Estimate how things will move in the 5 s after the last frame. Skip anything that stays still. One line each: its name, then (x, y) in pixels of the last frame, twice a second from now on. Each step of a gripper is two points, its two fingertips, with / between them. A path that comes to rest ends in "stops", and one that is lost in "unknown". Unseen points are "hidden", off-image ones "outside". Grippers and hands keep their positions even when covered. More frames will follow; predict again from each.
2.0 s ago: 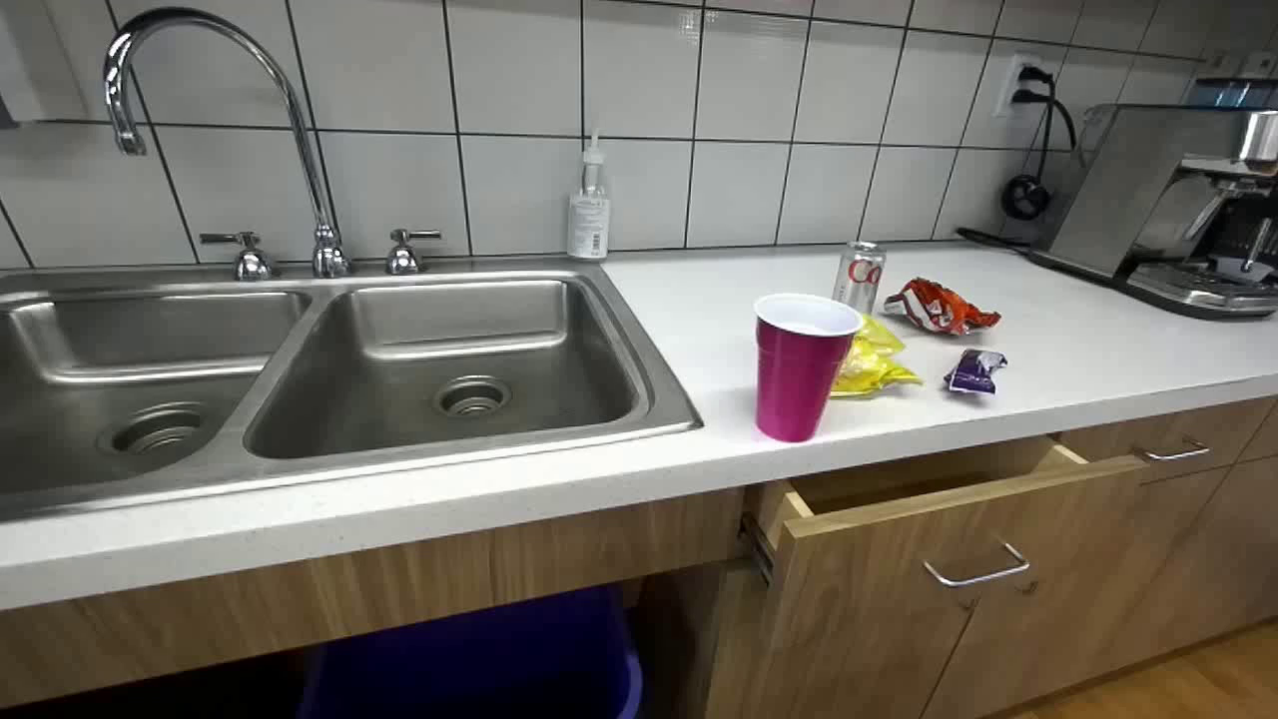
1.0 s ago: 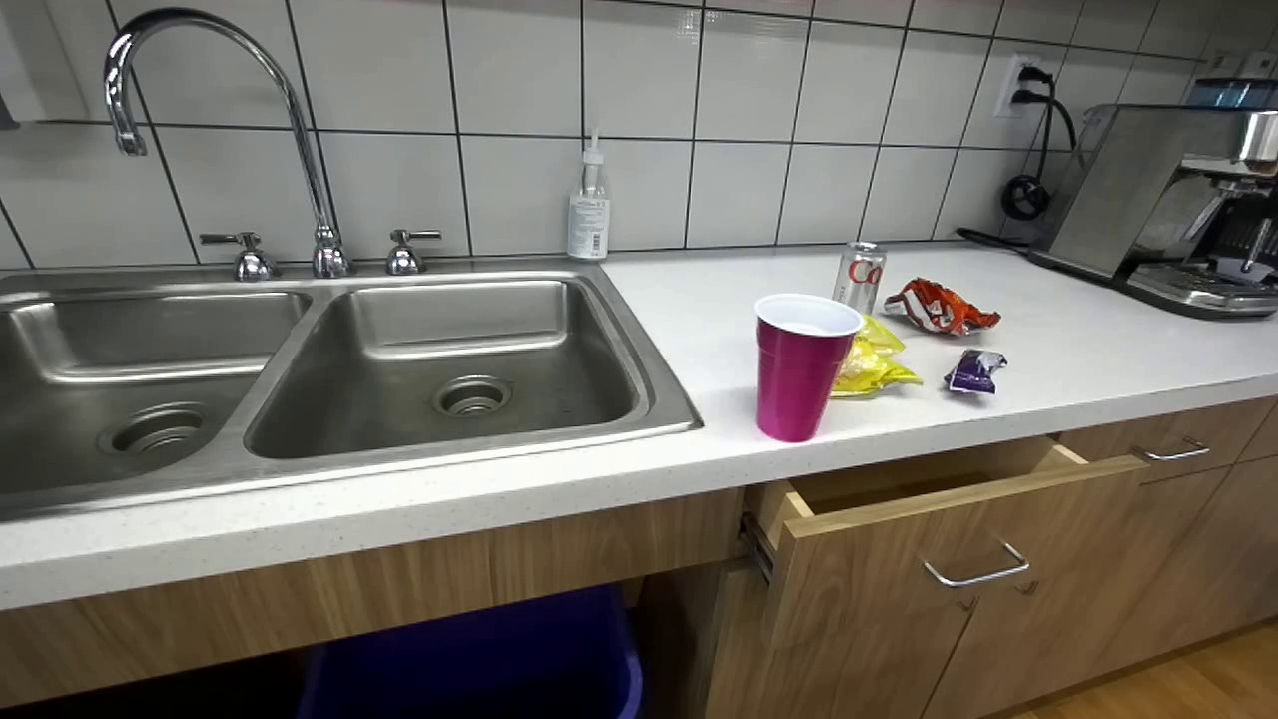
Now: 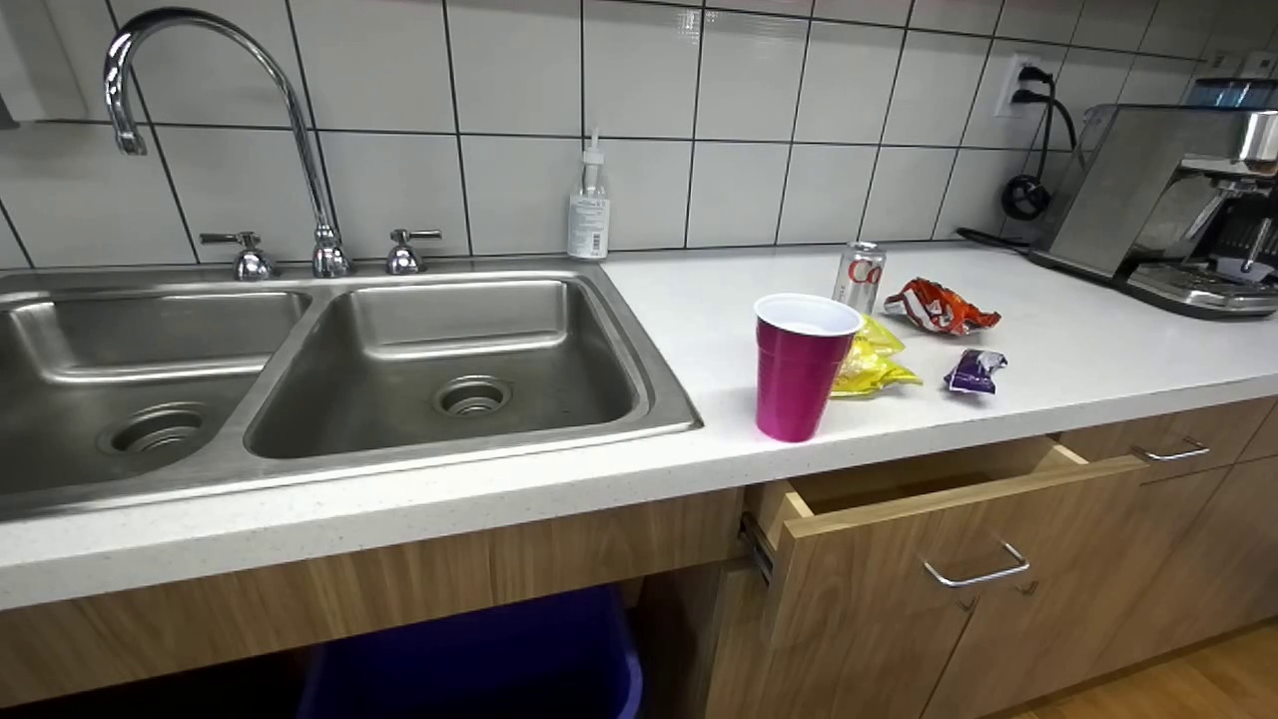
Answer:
gripper: outside outside outside/(1244, 399) (1192, 405)/(1141, 424) (1121, 424)/(1070, 446) (1106, 428)/(1055, 449) (1106, 427)/(1055, 449) (1106, 428)/(1055, 449) (1063, 425)/(1013, 448) (1038, 437)/(984, 457) (1041, 451)/(984, 470)

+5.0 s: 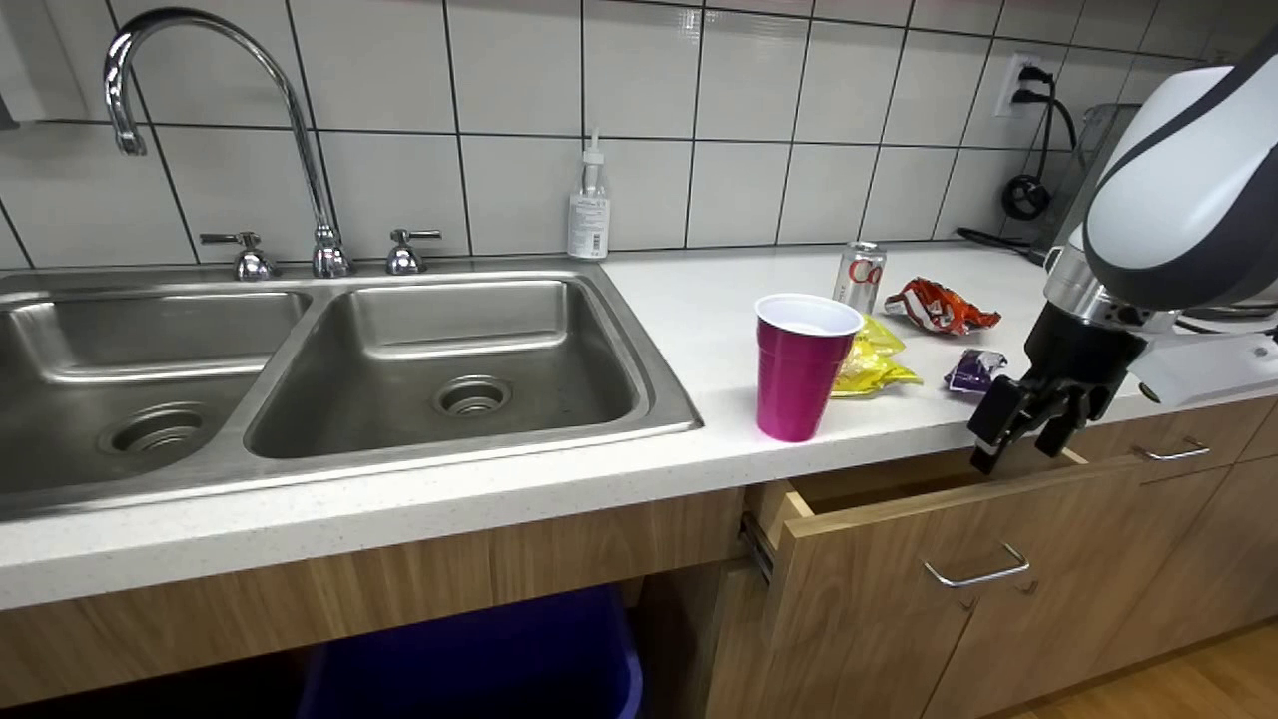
wooden drawer with metal handle: (931, 511) (931, 511) (931, 511) (931, 511) (931, 511) (933, 513) (939, 519) (949, 527) (969, 544) (989, 561) (1004, 573)
gripper: (1041, 451)/(984, 470) (1030, 467)/(972, 483) (1027, 464)/(968, 479) (1022, 468)/(963, 483) (1023, 473)/(966, 490) (1025, 473)/(967, 490) (1034, 479)/(972, 495) (1051, 492)/(987, 508) (1079, 513)/(1013, 531) (1119, 548)/(1050, 568) (1128, 558)/(1059, 579)

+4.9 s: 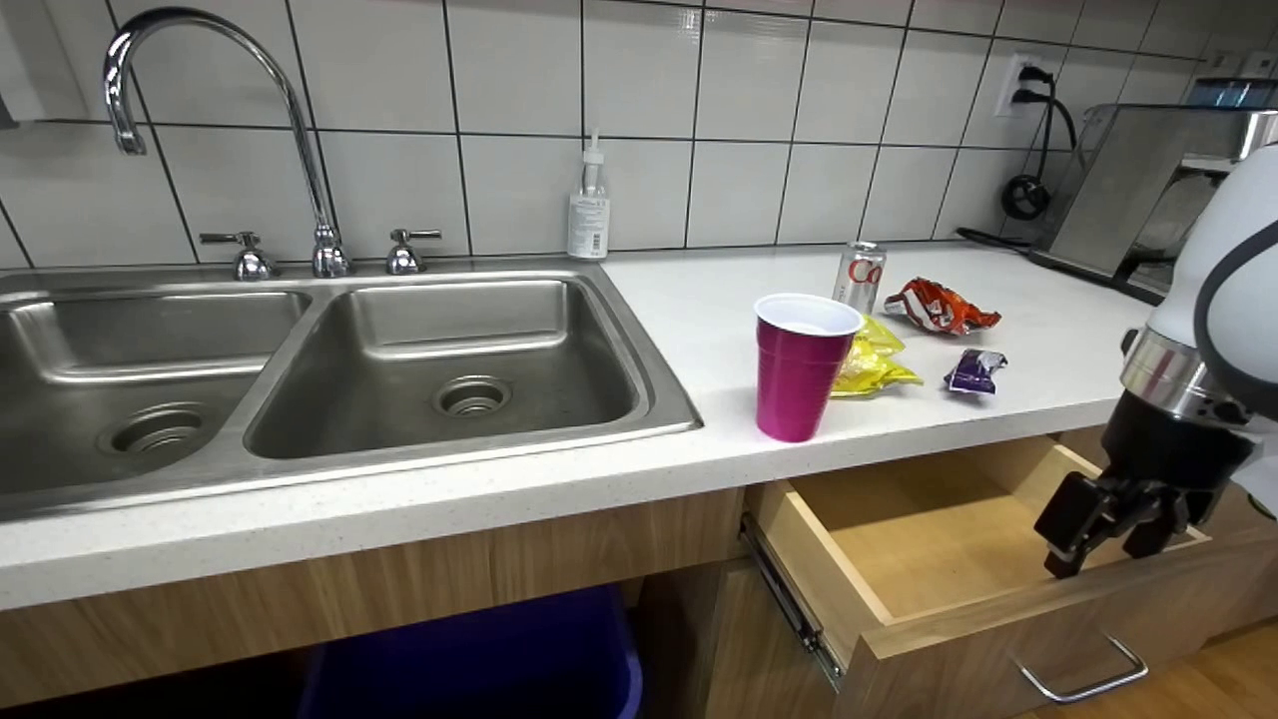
gripper: (1128, 559)/(1059, 579) (1127, 554)/(1057, 574) (1113, 526)/(1041, 545) (1106, 487)/(1030, 502) (1082, 418)/(1002, 428) (1056, 350)/(979, 355) (996, 314)/(931, 315) (942, 303)/(884, 301) (890, 336)/(834, 333) (870, 345)/(815, 343) (864, 337)/(810, 336)

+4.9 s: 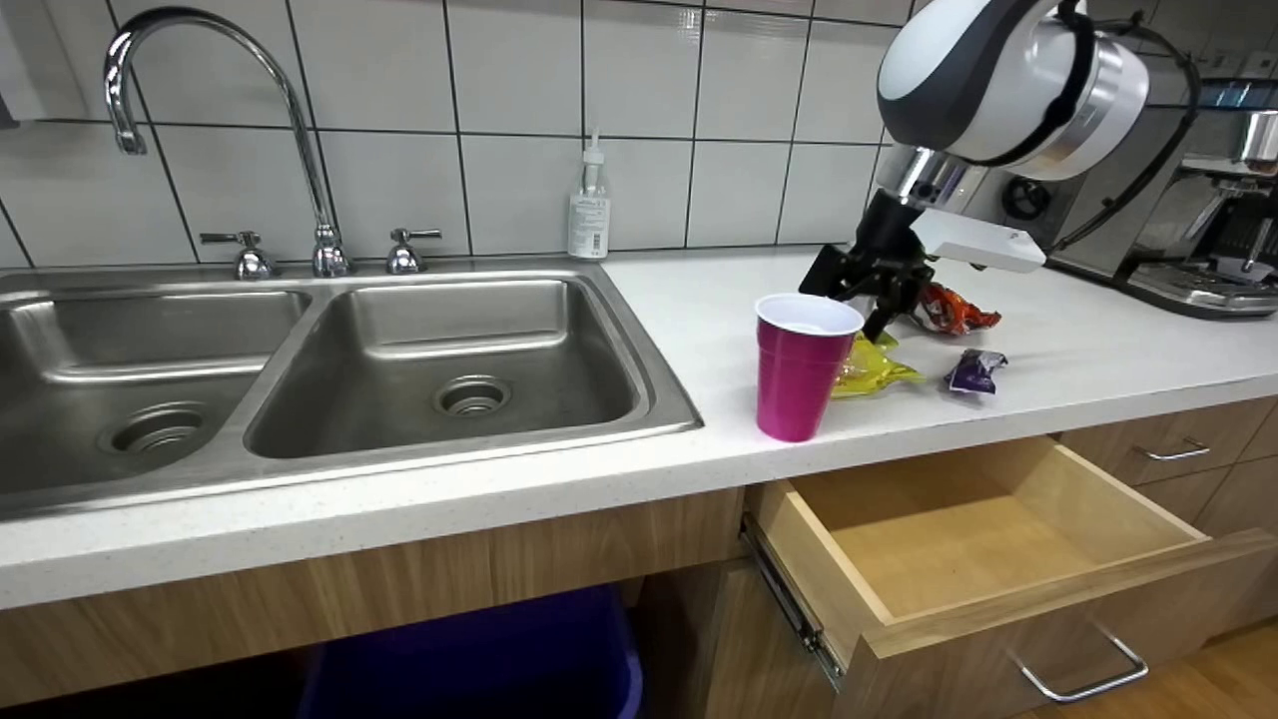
yellow chip bag: (857, 357) (857, 357) (857, 357) (857, 358) (860, 359) (863, 359) (869, 348) (885, 330) (915, 336) (954, 366) (980, 399)
gripper: (864, 339)/(810, 337) (872, 330)/(819, 330) (884, 328)/(833, 331) (876, 330)/(842, 333) (862, 334)/(859, 334) (863, 335)/(862, 335) (865, 324)/(864, 325) (880, 301)/(879, 302) (913, 304)/(913, 304) (951, 338)/(950, 338) (972, 367)/(971, 367)

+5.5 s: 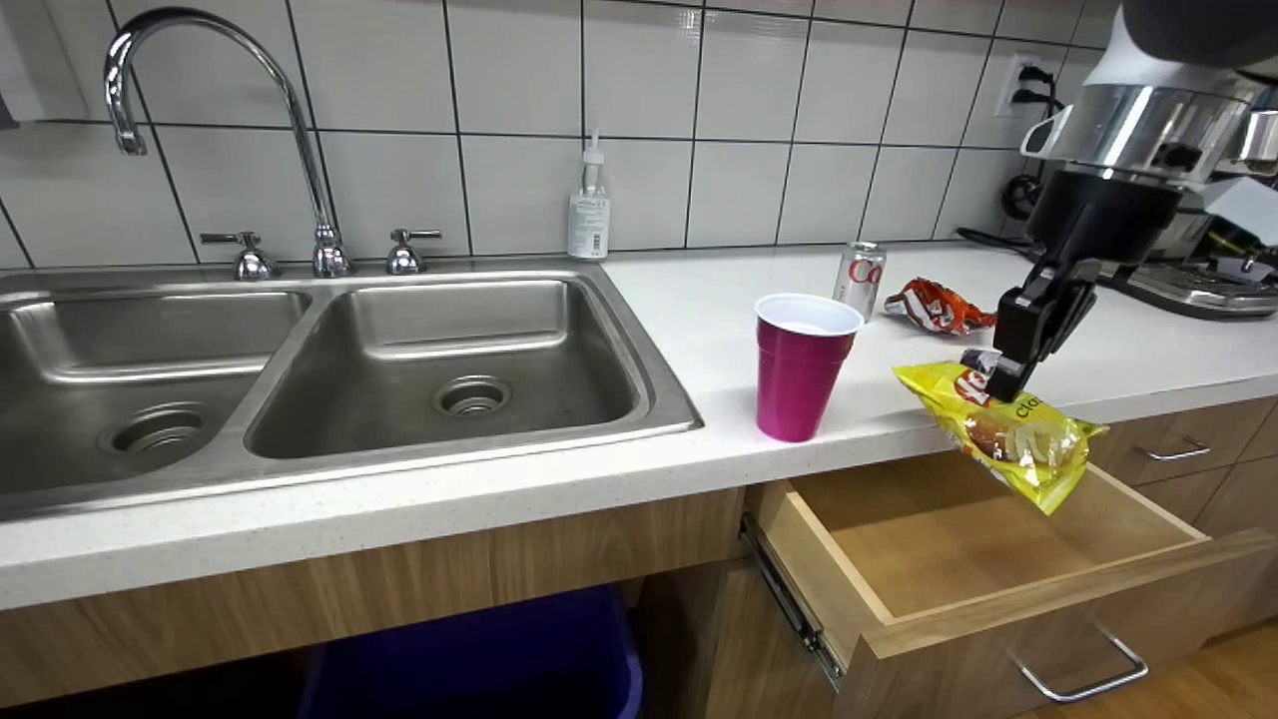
yellow chip bag: (1004, 429) (1044, 458) (1068, 469) (1063, 490) (1039, 499) (1002, 501) (977, 505) (930, 552) stops
gripper: (999, 396)/(998, 396) (1038, 423)/(1038, 423) (1062, 433)/(1062, 434) (1051, 457)/(1051, 458) (1032, 472)/(1032, 473) (985, 475)/(986, 476) (963, 476)/(968, 482) (944, 448)/(981, 490) (946, 435)/(992, 494) (963, 376)/(994, 428) (989, 332)/(996, 375)

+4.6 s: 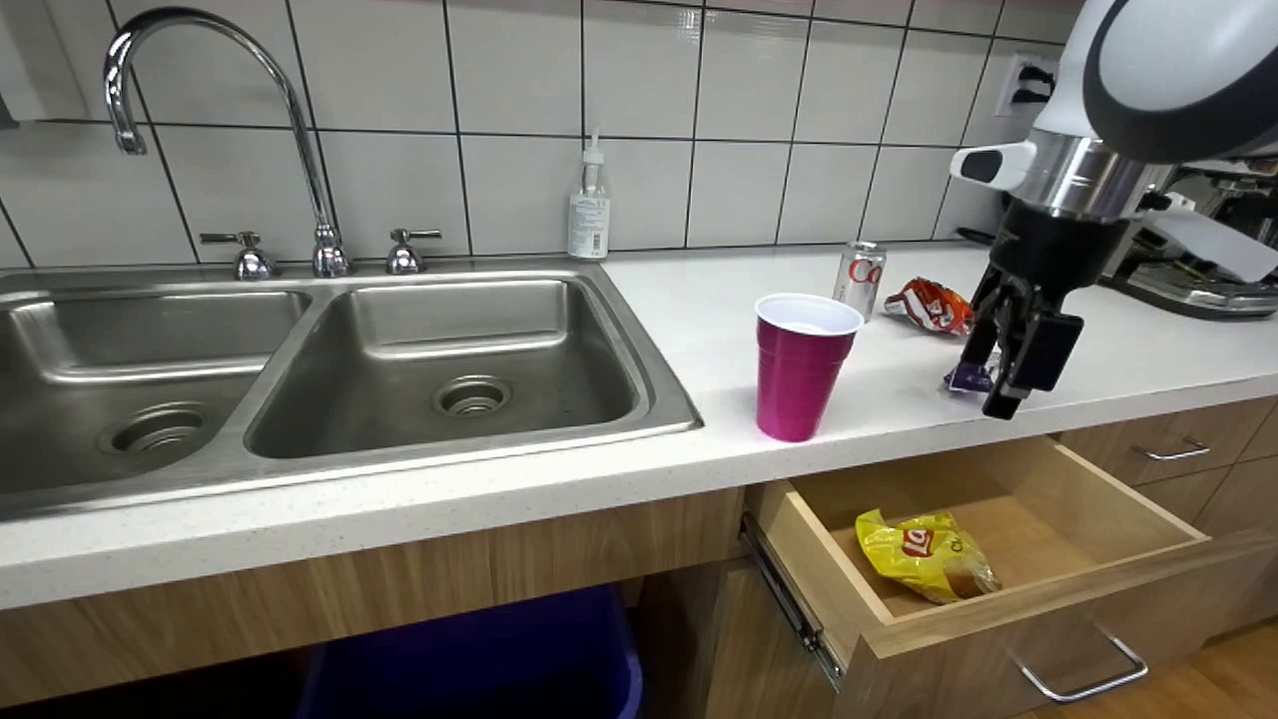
gripper: (969, 364)/(996, 415) (992, 326)/(994, 365) (1014, 293)/(992, 320) (1014, 278)/(984, 305) (1015, 282)/(981, 312) (992, 285)/(958, 315) (979, 283)/(945, 314) (970, 290)/(945, 313) (958, 302)/(953, 307) (956, 304)/(956, 305) (969, 278)/(968, 278)

